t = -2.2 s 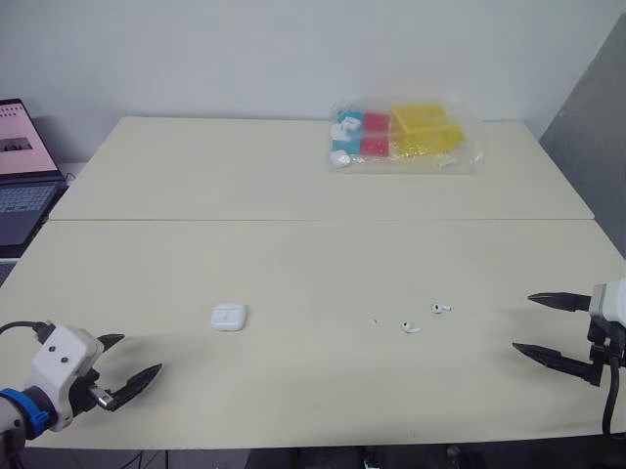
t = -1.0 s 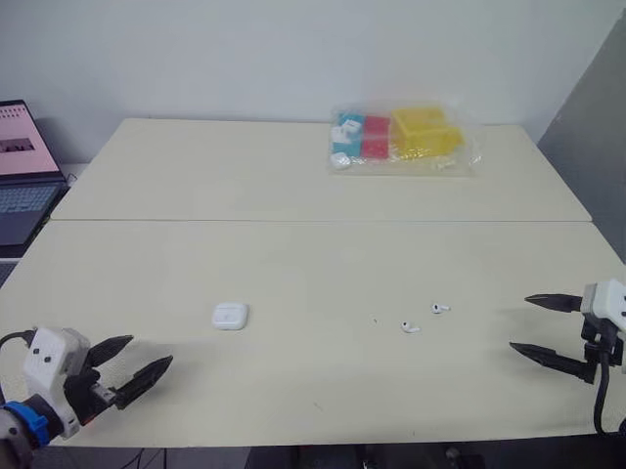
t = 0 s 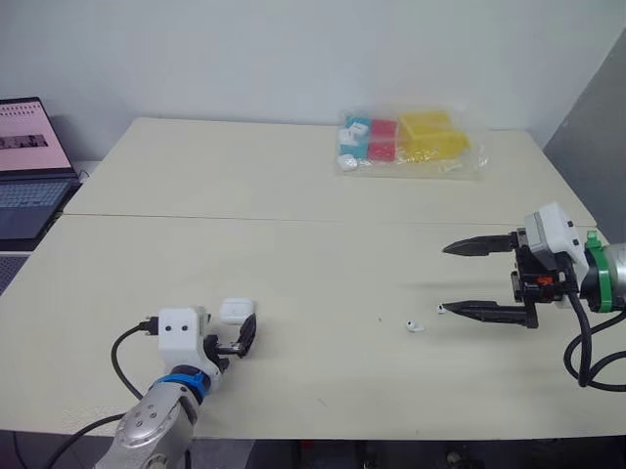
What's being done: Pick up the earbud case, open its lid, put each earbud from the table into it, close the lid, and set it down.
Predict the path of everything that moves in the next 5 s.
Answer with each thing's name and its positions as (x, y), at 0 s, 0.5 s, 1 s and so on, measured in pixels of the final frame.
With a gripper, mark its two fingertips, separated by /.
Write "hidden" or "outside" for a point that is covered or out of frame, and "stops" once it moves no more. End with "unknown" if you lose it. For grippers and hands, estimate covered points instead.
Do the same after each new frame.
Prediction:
white earbud case: (237, 311) (237, 311) (236, 312) (276, 302) (349, 284) (370, 282) (369, 277) (369, 279) (367, 280) (388, 284) (384, 293)
left gripper: (209, 315)/(254, 314) (215, 312)/(260, 312) (220, 312)/(259, 313) (265, 295)/(292, 310) (345, 266)/(361, 302) (372, 261)/(379, 303) (368, 255)/(375, 298) (369, 258)/(379, 300) (354, 261)/(367, 313) (338, 288)/(352, 327) (366, 273)/(377, 319)
right gripper: (442, 250)/(441, 305) (437, 254)/(437, 311) (433, 257)/(435, 315) (432, 260)/(431, 315) (417, 266)/(407, 307) (385, 275)/(367, 294) (377, 281)/(363, 295) (375, 281)/(368, 289) (373, 281)/(365, 290) (395, 276)/(390, 296) (387, 282)/(387, 303)

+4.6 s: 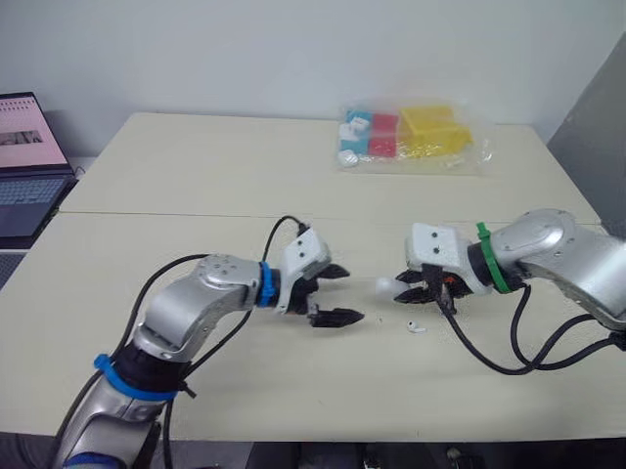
white earbud case: (392, 288) (381, 294) (379, 296) (379, 296) (374, 295) (372, 288) (373, 279) (371, 288) (349, 275) (339, 278) (338, 281)
white earbud: hidden hidden hidden hidden (442, 305) (442, 305) (442, 305) (442, 305) (442, 305) (442, 305) (455, 313)
left gripper: (350, 274)/(365, 316) (370, 273)/(380, 320) (373, 277)/(382, 314) (374, 284)/(382, 309) (368, 286)/(378, 306) (367, 281)/(376, 299) (370, 275)/(378, 290) (367, 285)/(375, 302) (345, 276)/(354, 290) (334, 281)/(344, 294) (333, 284)/(343, 297)
right gripper: (394, 278)/(393, 299) (385, 282)/(385, 304) (383, 284)/(383, 306) (384, 284)/(384, 307) (391, 274)/(396, 315) (387, 254)/(392, 308) (375, 235)/(376, 291) (371, 226)/(370, 281) (414, 241)/(413, 294) (436, 275)/(435, 319) (450, 296)/(450, 329)

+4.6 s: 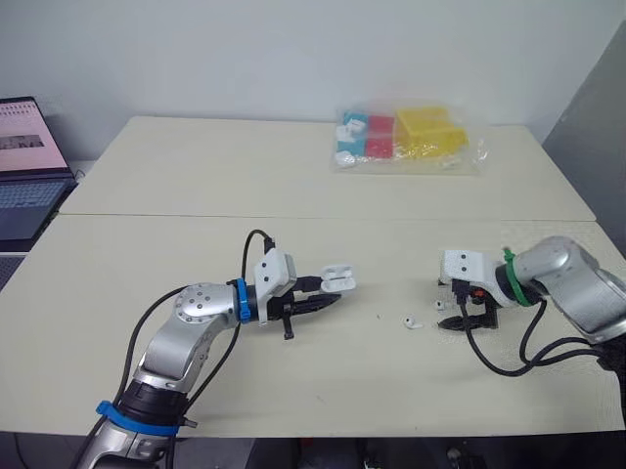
white earbud case: (337, 279) (338, 281) (339, 282) (339, 285) (338, 288) (338, 291) (338, 292) (339, 293) (339, 293) (354, 260) (360, 247)
white earbud: (442, 305) (458, 315) (474, 326) (485, 333) (490, 334) (495, 335) (496, 335) (494, 336) (491, 333) (399, 255) (370, 228)
left gripper: (333, 282)/(342, 296) (333, 284)/(343, 298) (334, 285)/(344, 299) (334, 287)/(344, 301) (334, 290)/(343, 304) (333, 293)/(343, 307) (333, 294)/(343, 309) (334, 295)/(344, 309) (335, 295)/(344, 309) (350, 263)/(361, 275) (356, 251)/(367, 262)
right gripper: (438, 282)/(437, 324) (453, 299)/(453, 330) (468, 315)/(470, 336) (479, 324)/(482, 339) (485, 321)/(488, 340) (490, 319)/(494, 341) (491, 322)/(495, 342) (490, 329)/(493, 343) (487, 328)/(488, 340) (397, 248)/(394, 262) (369, 221)/(362, 233)

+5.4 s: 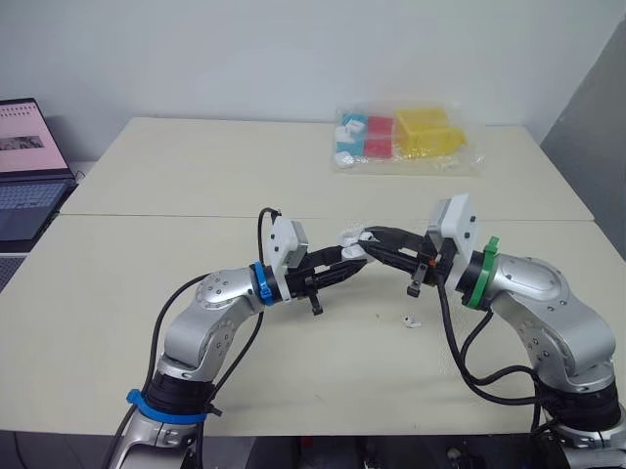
white earbud case: (359, 245) (360, 245) (360, 245) (355, 253) (351, 261) (351, 266) (349, 270) (348, 273) (347, 277) (350, 281) (351, 281)
white earbud: (365, 237) (367, 244) (368, 246) (364, 253) (361, 261) (361, 267) (359, 271) (357, 274) (357, 278) (359, 282) (361, 282)
white earbud: (412, 322) (412, 322) (412, 322) (412, 322) (412, 323) (414, 323) (477, 338) (495, 343) stops
left gripper: (356, 250)/(368, 261) (356, 250)/(368, 261) (356, 250)/(368, 260) (351, 256)/(362, 268) (347, 264)/(358, 277) (347, 269)/(358, 282) (345, 274)/(356, 286) (344, 276)/(354, 289) (343, 281)/(354, 293) (346, 285)/(356, 296) (347, 285)/(358, 297)
right gripper: (364, 230)/(357, 242) (367, 236)/(361, 253) (381, 233)/(369, 263) (404, 271)/(394, 307) (411, 305)/(407, 333) (408, 315)/(405, 330) (469, 332)/(469, 345) (479, 322)/(481, 349) (491, 319)/(495, 355) (494, 325)/(497, 358) (488, 331)/(491, 354)

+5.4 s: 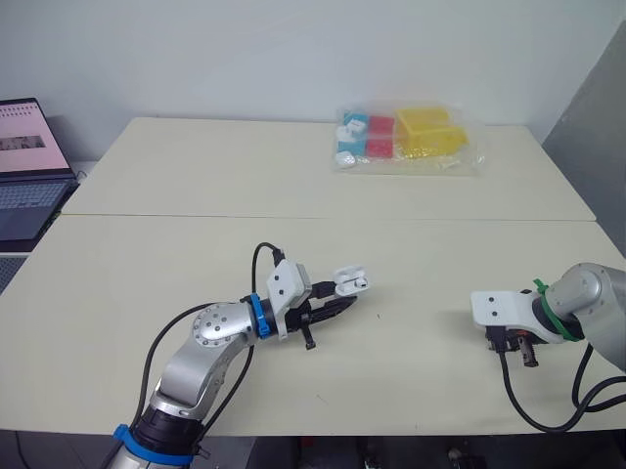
white earbud case: (351, 281) (357, 274) (359, 254) (359, 248) (359, 246) (360, 248) (355, 244) (353, 241) (363, 257) (372, 273) (378, 284)
white earbud: (361, 282) (367, 274) (369, 253) hidden hidden hidden hidden (363, 239) (372, 256) hidden hidden
white earbud: (493, 344) (468, 312) (388, 242) (356, 233) (349, 239) (350, 244) (348, 245) (347, 244) (356, 260) hidden hidden
left gripper: (347, 285)/(358, 297) (353, 278)/(365, 289) (356, 258)/(367, 268) (355, 251)/(366, 262) (354, 250)/(366, 261) (355, 252)/(367, 263) (352, 248)/(364, 259) (349, 245)/(362, 255) (358, 259)/(370, 272) (366, 273)/(377, 288) (371, 279)/(380, 295)
right gripper: (486, 336)/(489, 349) (461, 307)/(463, 320) (384, 236)/(379, 247) (355, 226)/(348, 237) (349, 232)/(342, 243) (350, 236)/(342, 248) (351, 238)/(333, 267) (366, 228)/(341, 272) (382, 214)/(369, 240) (382, 230)/(378, 239) (377, 263)/(373, 269)

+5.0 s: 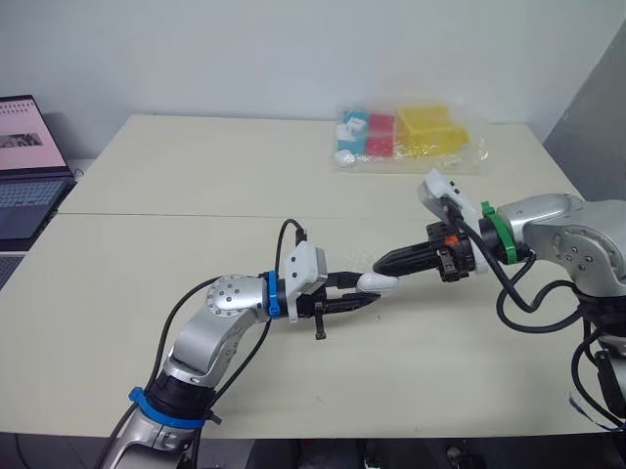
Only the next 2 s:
white earbud case: (378, 284) (375, 282) (354, 293) (342, 294) (335, 294)
left gripper: (371, 279)/(380, 295) (370, 278)/(380, 292) (353, 290)/(361, 301) (322, 293)/(333, 311) (284, 296)/(299, 325)
right gripper: (377, 263)/(373, 269) (379, 268)/(376, 274) (387, 273)/(386, 277) (391, 299)/(390, 309) (395, 297)/(393, 315)

